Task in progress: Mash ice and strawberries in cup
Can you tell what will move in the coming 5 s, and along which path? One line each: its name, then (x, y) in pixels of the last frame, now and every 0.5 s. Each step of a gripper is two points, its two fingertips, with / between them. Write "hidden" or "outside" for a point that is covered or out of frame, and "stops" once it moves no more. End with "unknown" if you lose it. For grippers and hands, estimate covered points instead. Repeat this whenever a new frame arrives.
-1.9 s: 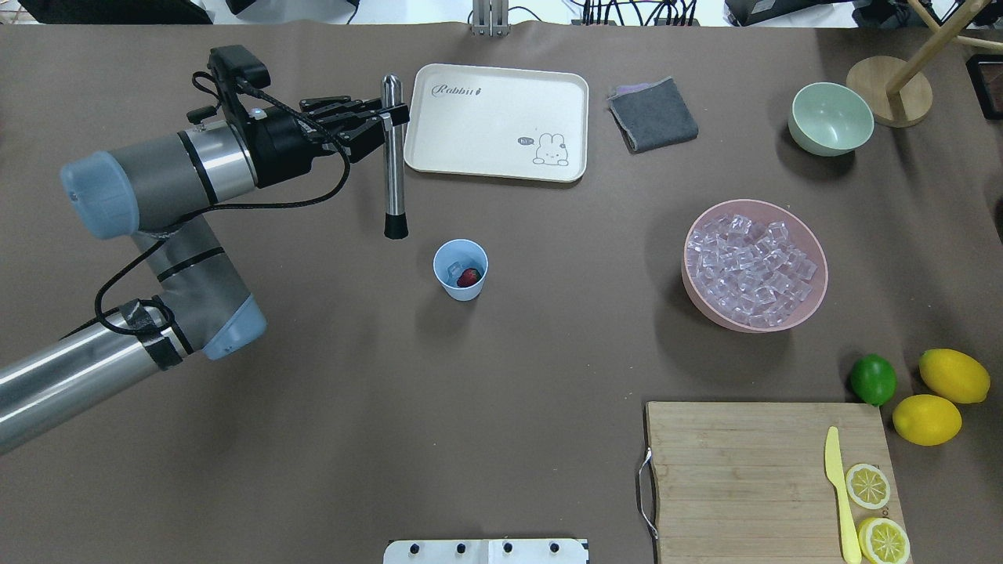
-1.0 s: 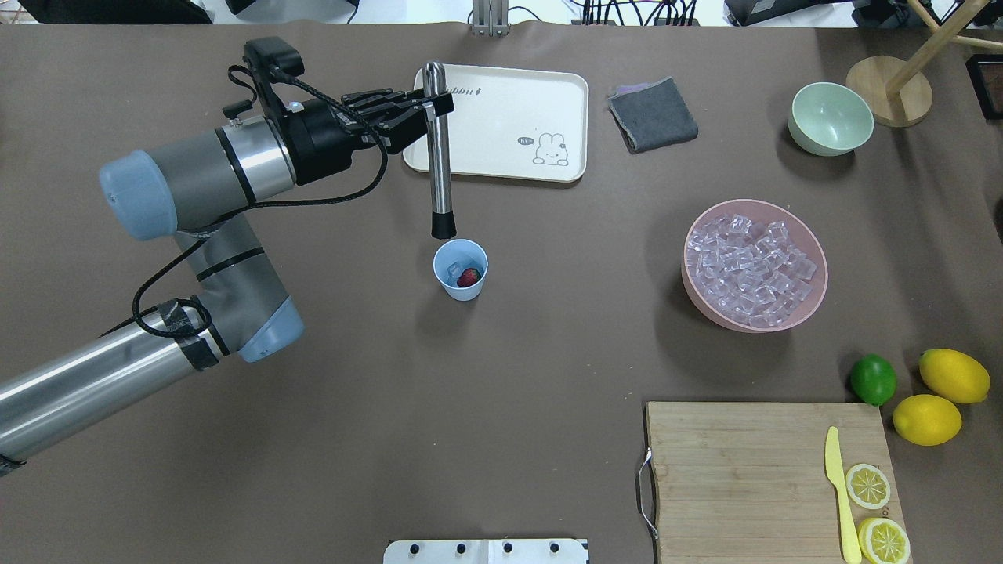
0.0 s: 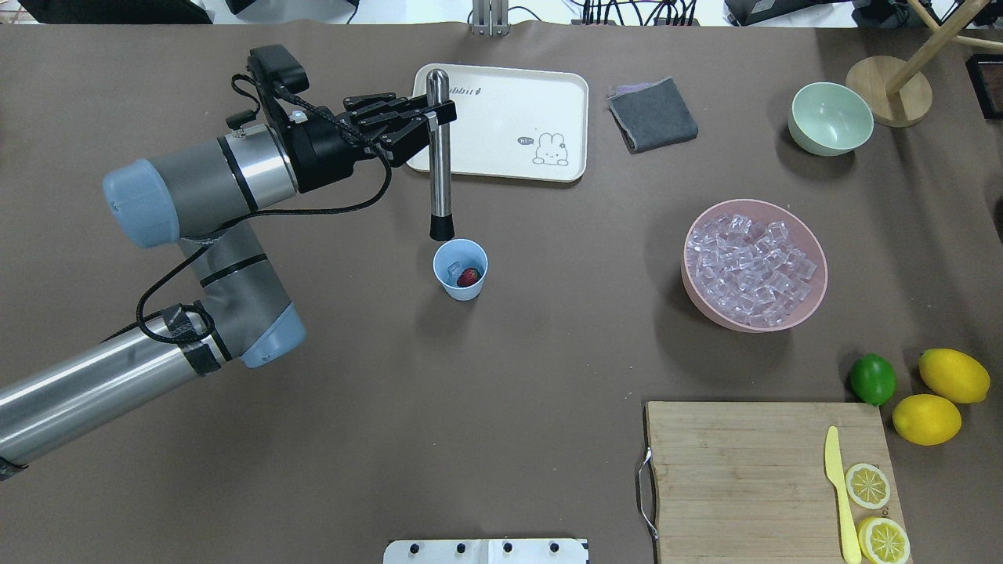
steel muddler with black tip: (440, 155) (440, 152) (439, 149) (437, 157) (434, 165) (442, 192) (448, 207) (455, 213) (457, 217) stops
robot's left gripper: (445, 101)/(455, 109) (443, 102)/(453, 110) (443, 92)/(454, 100) (442, 99)/(453, 109) (440, 122)/(451, 137) (446, 146)/(457, 161) (455, 161)/(465, 176) (460, 170)/(471, 185) (463, 185)/(473, 200) (467, 179)/(477, 193) (465, 157)/(475, 171)

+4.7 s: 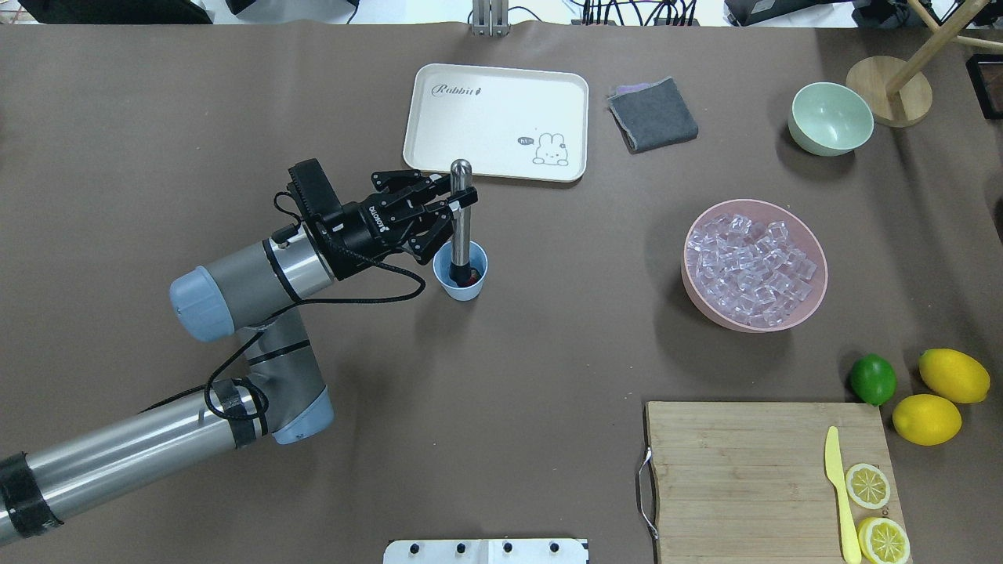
steel muddler with black tip: (461, 221) (461, 224) (461, 228) (457, 213) (433, 171) (378, 148) (306, 142) (153, 207) (46, 260) (7, 228) hidden
robot's left gripper: (466, 166)/(476, 181) (467, 165)/(477, 179) (468, 186)/(478, 200) (466, 175)/(477, 189) (434, 120)/(446, 132) (399, 88)/(412, 96) (320, 85)/(333, 90) (164, 161)/(176, 164) (70, 215)/(84, 217) (11, 220)/(27, 224) outside/(2, 210)

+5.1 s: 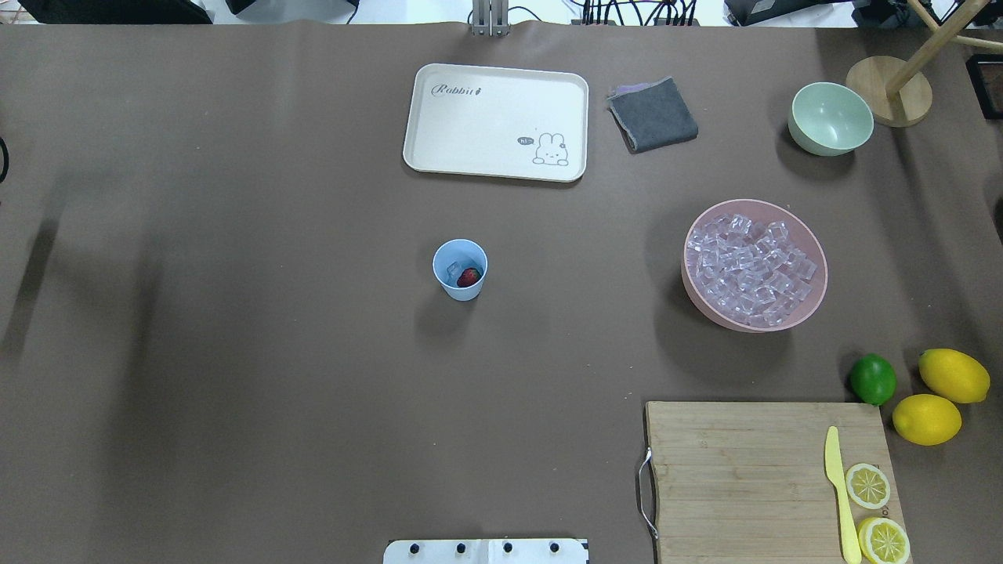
robot's left gripper: outside outside outside outside/(5, 208) outside outside outside outside outside outside outside

